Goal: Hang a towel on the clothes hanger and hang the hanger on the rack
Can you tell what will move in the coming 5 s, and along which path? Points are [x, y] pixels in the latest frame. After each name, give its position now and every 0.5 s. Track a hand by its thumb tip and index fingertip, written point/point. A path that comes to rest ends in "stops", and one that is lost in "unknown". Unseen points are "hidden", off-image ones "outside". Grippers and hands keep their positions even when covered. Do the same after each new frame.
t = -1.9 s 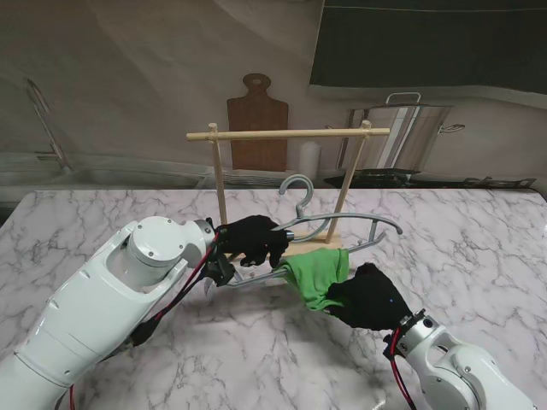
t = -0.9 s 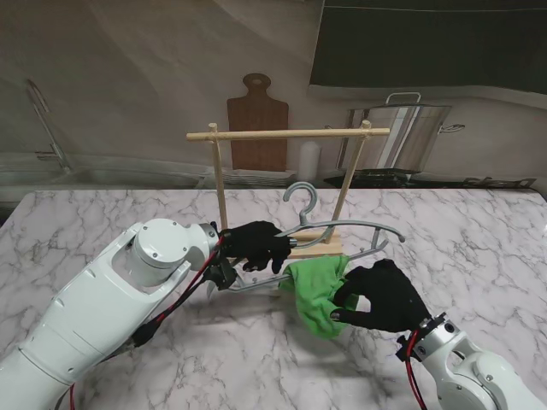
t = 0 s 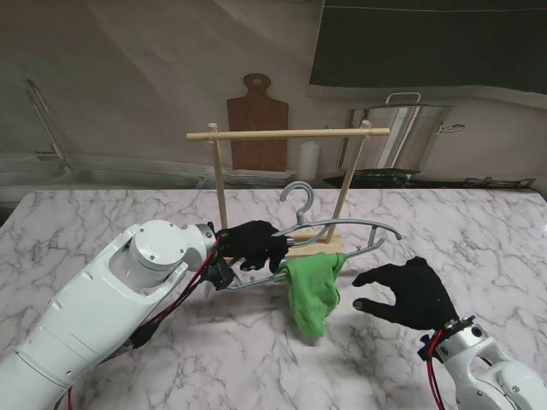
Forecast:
grey plastic clothes hanger: [303, 241] [303, 266] [308, 269] [310, 266] [312, 264] [315, 263] [315, 267] [319, 262] [329, 248] [337, 229] [333, 193]
green towel: [314, 290] [305, 309] [307, 311] [308, 310] [310, 310] [313, 309] [313, 310] [314, 303] [317, 289] [320, 271] [314, 238]
left black-gloved robot hand: [291, 242]/[273, 269] [288, 267]/[267, 284] [293, 274]/[270, 287] [295, 271]/[272, 285] [298, 270]/[275, 284] [302, 268]/[279, 283] [303, 266]/[304, 257] [293, 260]/[297, 229] [261, 253]/[263, 231] [230, 249]/[228, 233] [219, 256]/[214, 244]
right black-gloved robot hand: [354, 304]/[353, 284] [374, 273]/[375, 239] [347, 272]/[345, 228] [326, 276]/[329, 242] [315, 273]/[321, 250] [317, 266]/[323, 249] [319, 269]/[324, 252] [326, 264]/[330, 247] [337, 248]/[342, 233] [346, 229]/[352, 215] [340, 198]/[347, 184]

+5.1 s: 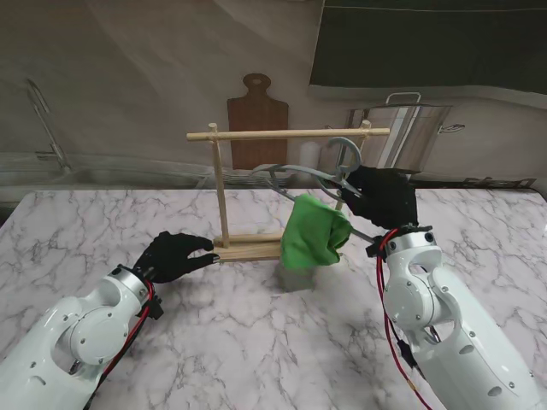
grey plastic clothes hanger: [332, 187] [316, 169] [312, 165] [307, 170] [314, 173] [319, 175] [318, 179] [318, 181] [319, 183] stops
green towel: [313, 232] [300, 217] [299, 210] [290, 214] [296, 215] [302, 215] [301, 216] [301, 218] [301, 221] [302, 217] [302, 216]
left black-gloved robot hand: [218, 258]/[213, 246] [213, 256]/[208, 245] [213, 258]/[206, 247] [211, 257]/[205, 246] [211, 256]/[205, 245] [215, 250]/[210, 239] [225, 238]/[221, 225] [231, 231]/[228, 218] [231, 231]/[228, 217] [234, 234]/[232, 222] [234, 240]/[232, 230]
right black-gloved robot hand: [338, 192]/[346, 179] [324, 172]/[332, 161] [318, 168]/[326, 157] [308, 177]/[320, 163] [314, 180]/[329, 162] [337, 187]/[352, 168] [361, 207]/[372, 188] [361, 228]/[368, 201] [325, 251]/[328, 207] [290, 269]/[289, 236] [314, 259]/[313, 237]

